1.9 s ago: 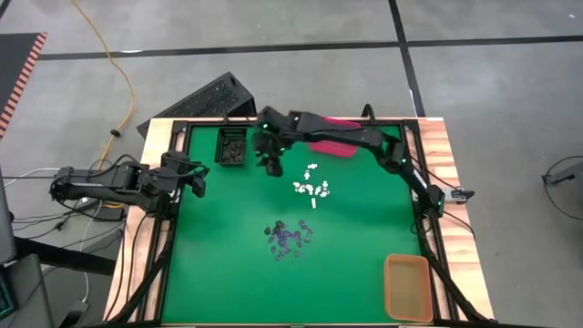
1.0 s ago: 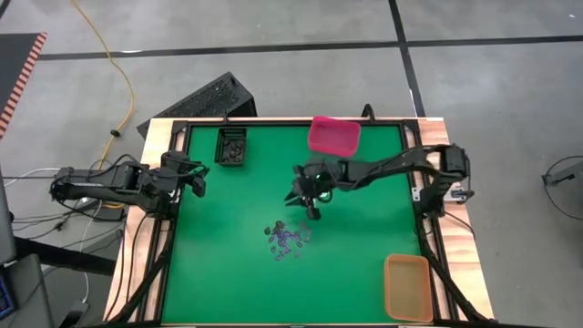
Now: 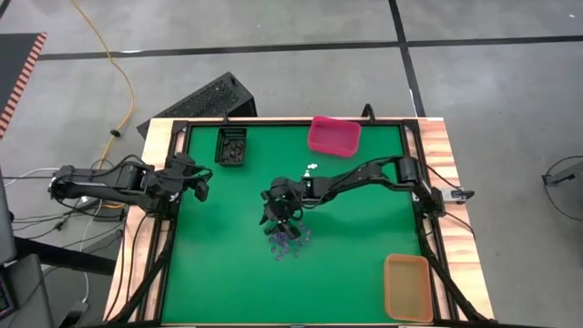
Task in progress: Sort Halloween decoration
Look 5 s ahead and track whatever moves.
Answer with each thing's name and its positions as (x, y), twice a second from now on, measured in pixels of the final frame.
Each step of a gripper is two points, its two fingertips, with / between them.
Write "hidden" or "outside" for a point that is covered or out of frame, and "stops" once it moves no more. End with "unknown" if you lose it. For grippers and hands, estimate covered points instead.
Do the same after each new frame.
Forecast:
black Halloween trinket: (268, 231) (268, 231) (265, 231) (265, 232) (266, 235) (265, 234) hidden hidden hidden (237, 151) (236, 152)
robot's right gripper: (266, 234)/(260, 224) (268, 232)/(262, 221) (267, 232)/(262, 222) (264, 236)/(257, 226) (264, 237)/(257, 228) (263, 233)/(260, 228) (255, 218)/(253, 213) (238, 174)/(237, 169) (237, 150)/(238, 145) (237, 138)/(238, 133) (236, 142)/(238, 138)

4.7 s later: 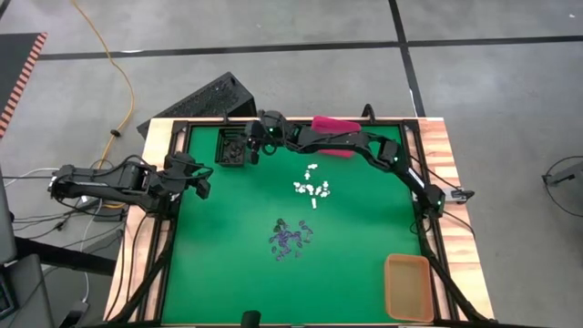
black Halloween trinket: (280, 221) (280, 221) (280, 221) (280, 221) (280, 221) (280, 221) (280, 221) (280, 221) (280, 221) (279, 218) (272, 206)
robot's right gripper: (237, 138)/(239, 134) (235, 151)/(237, 145) (236, 157)/(238, 149) (263, 169)/(262, 160) (309, 173)/(309, 168) (291, 202)/(290, 197) (280, 224)/(277, 214) (279, 224)/(276, 213) (280, 224)/(277, 214) (280, 222)/(278, 216) (273, 211)/(272, 205)

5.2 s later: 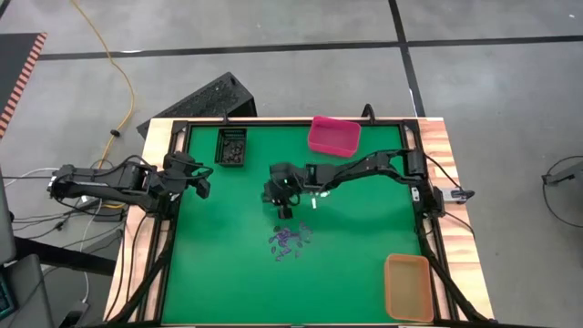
black Halloween trinket: (265, 197) (250, 159) (237, 148) (232, 149) stops
robot's right gripper: (263, 198)/(262, 192) (249, 155)/(250, 149) (235, 149)/(236, 143) (232, 153)/(234, 144) (250, 151)/(251, 142) (288, 175)/(288, 170) (279, 212)/(278, 206) (273, 229)/(268, 218) (276, 233)/(271, 223) (277, 230)/(273, 222) (276, 227)/(274, 222)

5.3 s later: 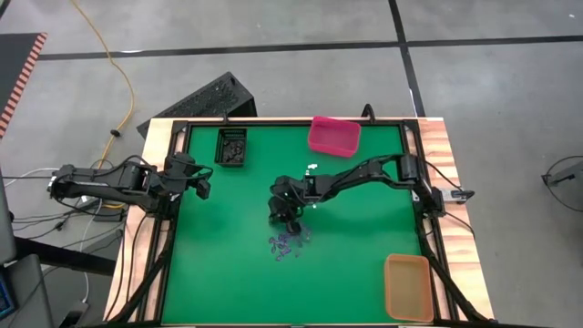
black Halloween trinket: (271, 220) (251, 183) (235, 150) (229, 151) stops
robot's right gripper: (271, 222)/(269, 217) (249, 185)/(249, 179) (236, 154)/(237, 148) (229, 154)/(230, 149) (231, 151)/(233, 144) (236, 150)/(238, 142) (286, 162)/(286, 156) (309, 193)/(309, 188) (299, 222)/(298, 216) (299, 223)/(298, 214) (299, 227)/(298, 219)

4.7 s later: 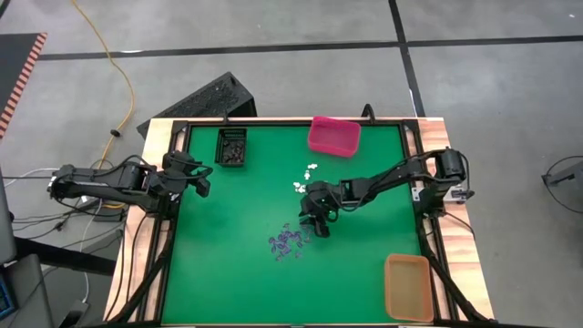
purple Halloween trinket: (302, 223) (302, 223) (302, 223) (302, 223) (302, 223) (301, 222) (302, 218) (312, 217) (342, 231) (382, 258) (407, 275)
robot's right gripper: (300, 224)/(299, 216) (299, 225)/(298, 217) (299, 222)/(299, 221) (297, 216)/(297, 216) (300, 219)/(299, 213) (301, 222)/(301, 213) (301, 218)/(301, 218) (305, 211)/(305, 211) (342, 232)/(342, 232) (384, 266)/(384, 266) (406, 271)/(407, 270)

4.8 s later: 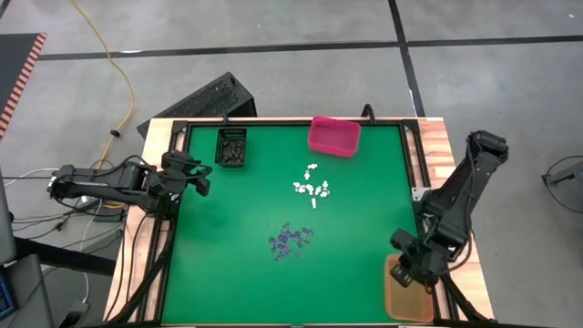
robot's right gripper: (403, 270)/(403, 270) (405, 272)/(408, 269) (360, 243)/(362, 239) (318, 207)/(319, 202) (301, 225)/(301, 219) (302, 231)/(301, 225) (303, 233)/(303, 227) (305, 235)/(303, 230) (308, 235)/(306, 229) (306, 232)/(303, 223) (304, 233)/(301, 225)

